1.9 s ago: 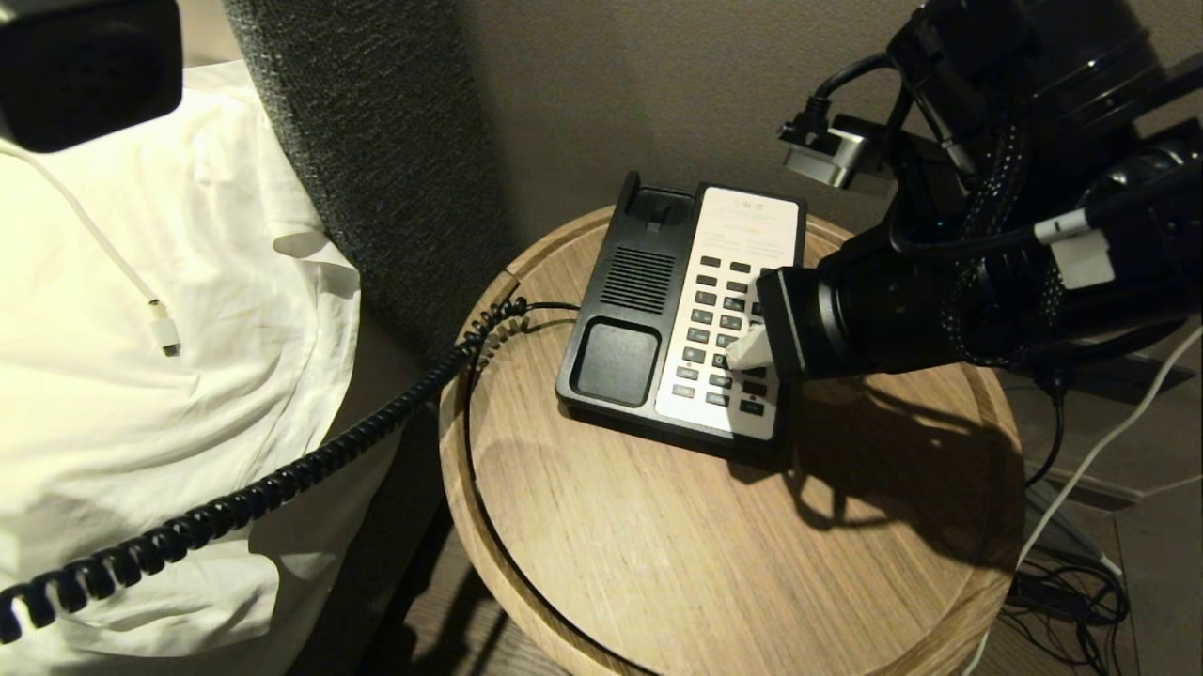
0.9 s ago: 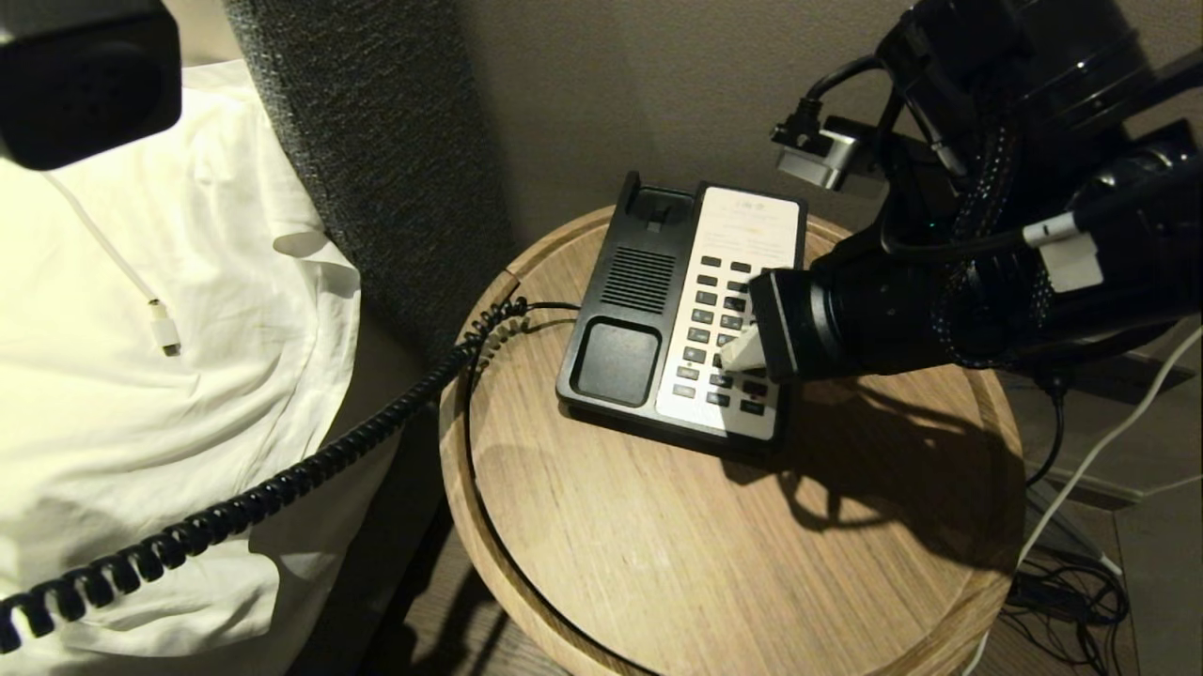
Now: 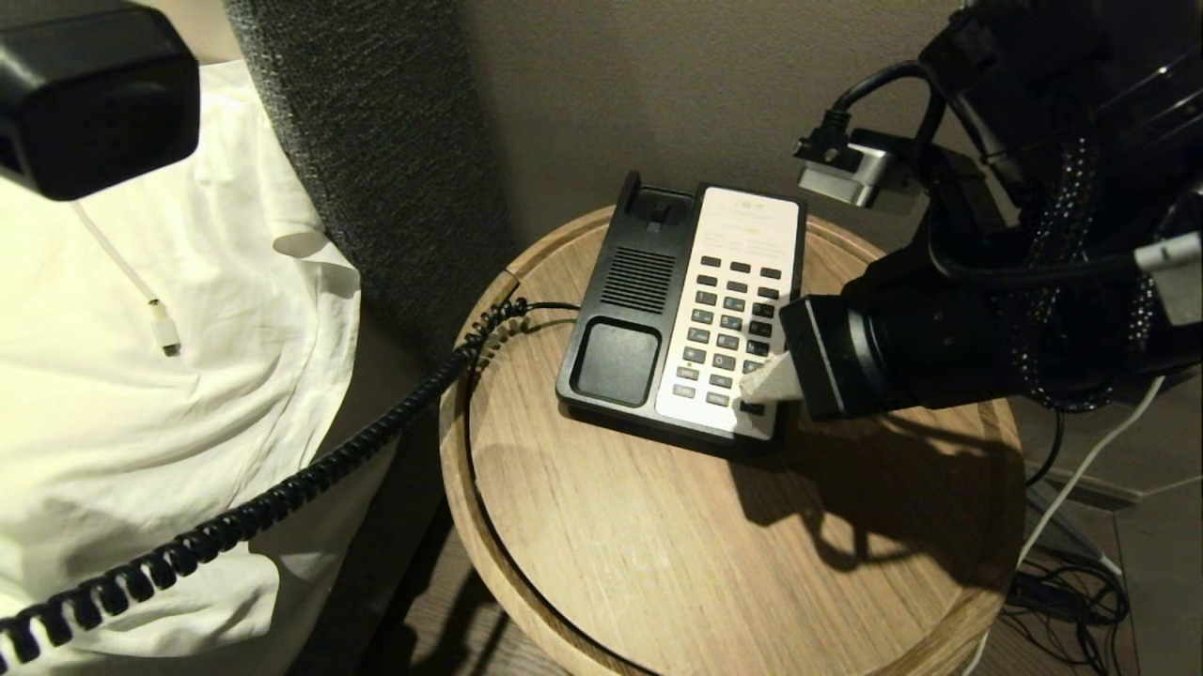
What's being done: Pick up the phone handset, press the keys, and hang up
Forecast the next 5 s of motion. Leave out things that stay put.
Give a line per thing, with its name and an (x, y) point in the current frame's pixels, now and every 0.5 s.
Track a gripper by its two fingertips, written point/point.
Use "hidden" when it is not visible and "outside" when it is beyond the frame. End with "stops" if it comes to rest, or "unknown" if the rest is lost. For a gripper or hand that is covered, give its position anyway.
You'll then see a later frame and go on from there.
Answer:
black phone handset: (81, 103) (81, 103) (79, 102) (77, 99) (75, 96) (96, 103) (148, 141) (274, 219) (456, 237) (552, 238) (580, 249)
robot's left gripper: outside outside outside outside outside outside (61, 260)/(22, 176) (306, 225)/(347, 182) (481, 209)/(541, 189) (563, 197)/(622, 186) (582, 199)/(640, 194)
robot's right gripper: (751, 398)/(753, 398) (754, 403)/(756, 402) (754, 408)/(756, 408) (751, 410)/(754, 409) (759, 396)/(761, 395) (791, 370)/(794, 370) (950, 343)/(952, 343) (1157, 318)/(1158, 318) outside outside outside

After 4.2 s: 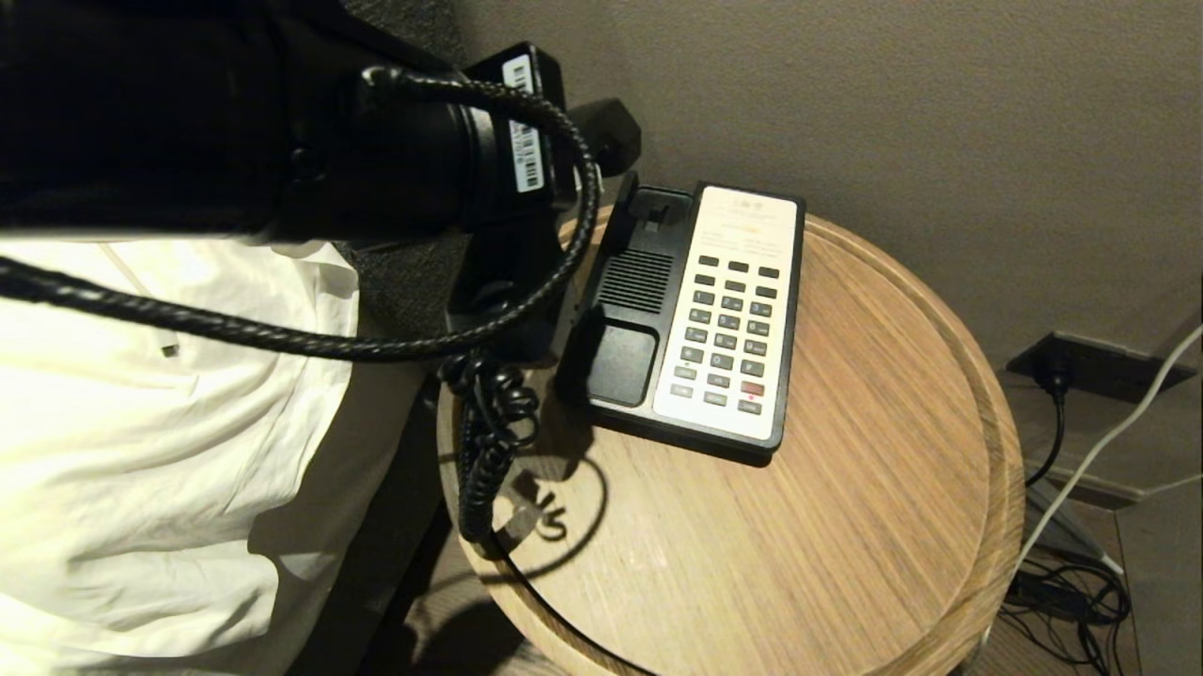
black phone handset: (536, 231) (563, 242) (591, 254) (616, 266) (628, 277) stops
robot's left gripper: (529, 197)/(589, 181) (575, 200)/(634, 193) (588, 204)/(645, 199) (606, 221)/(663, 220) (610, 240)/(667, 241) (615, 255)/(671, 258) (608, 262)/(661, 265) (606, 264)/(659, 267) (612, 270)/(664, 273) (605, 277)/(686, 285) (584, 262)/(701, 270)

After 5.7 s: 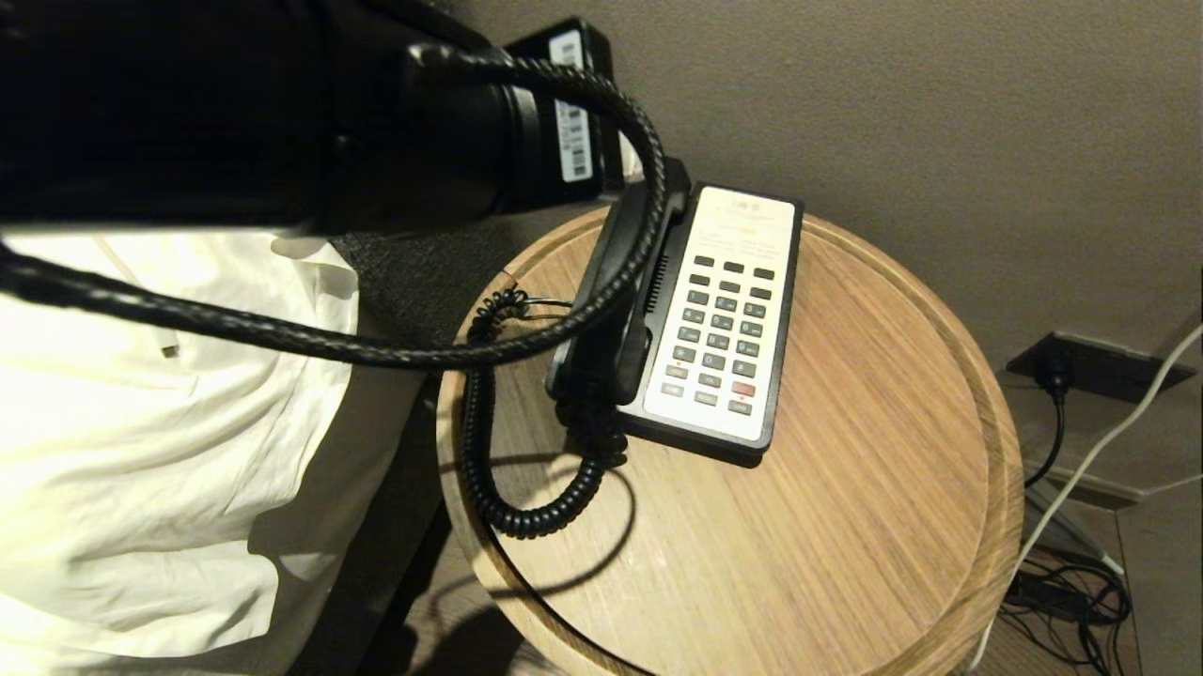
robot's left gripper: (551, 185)/(629, 167) (428, 112)/(434, 108) (306, 118)/(310, 114) (292, 126)/(297, 122) (287, 135)/(291, 131) (283, 134)/(287, 130) (283, 134)/(287, 130) (283, 134)/(287, 130) (284, 146)/(288, 142) (278, 149)/(282, 145) (277, 154)/(281, 150)
robot's right gripper: outside (1169, 515)/(1170, 514) (910, 450)/(912, 449) (820, 442)/(822, 442) (771, 419)/(773, 419) (747, 425)/(750, 424) (747, 412)/(750, 412) (749, 400)/(751, 400) (748, 406)/(751, 406) (746, 408)/(749, 407) (765, 405)/(768, 405)

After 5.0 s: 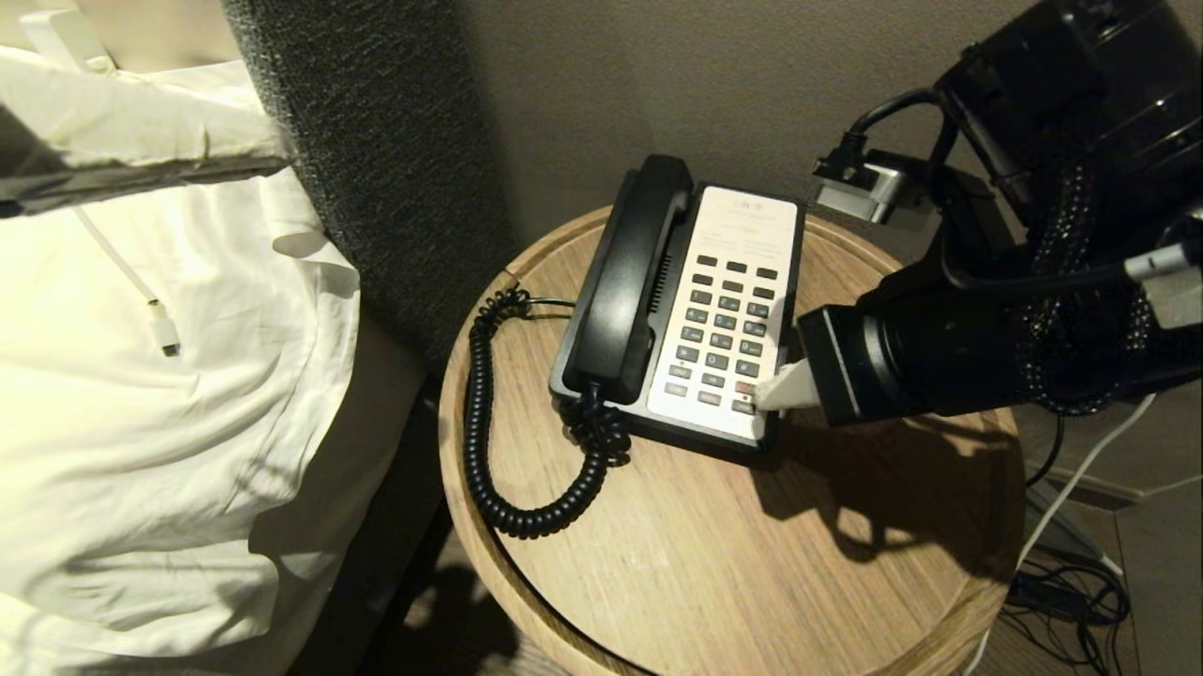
robot's left gripper: (277, 154)/(281, 150) (241, 170)/(244, 166) (26, 251)/(30, 247) outside outside outside outside outside outside stops
robot's right gripper: (765, 405)/(768, 405) (823, 387)/(825, 386) (1039, 395)/(1041, 395) (1079, 318)/(1079, 318) outside outside outside outside outside outside outside

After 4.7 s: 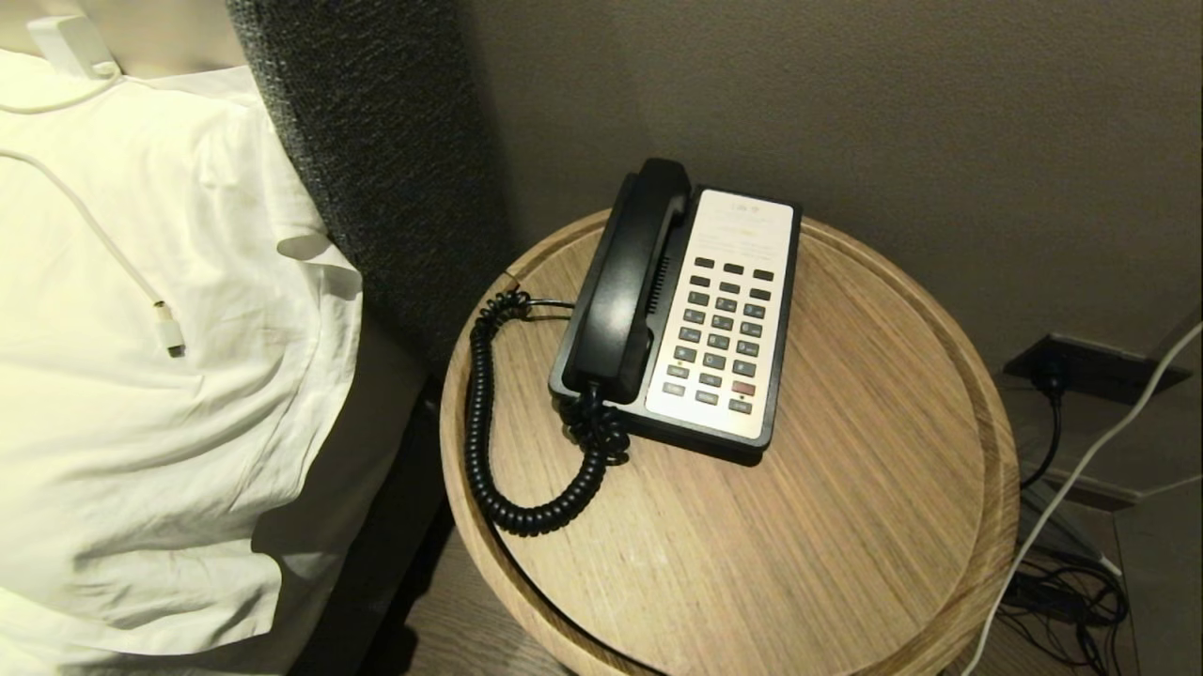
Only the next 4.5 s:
black phone handset: (626, 280) (626, 280) (624, 287) (623, 306) (620, 326) (618, 347) (617, 364) stops

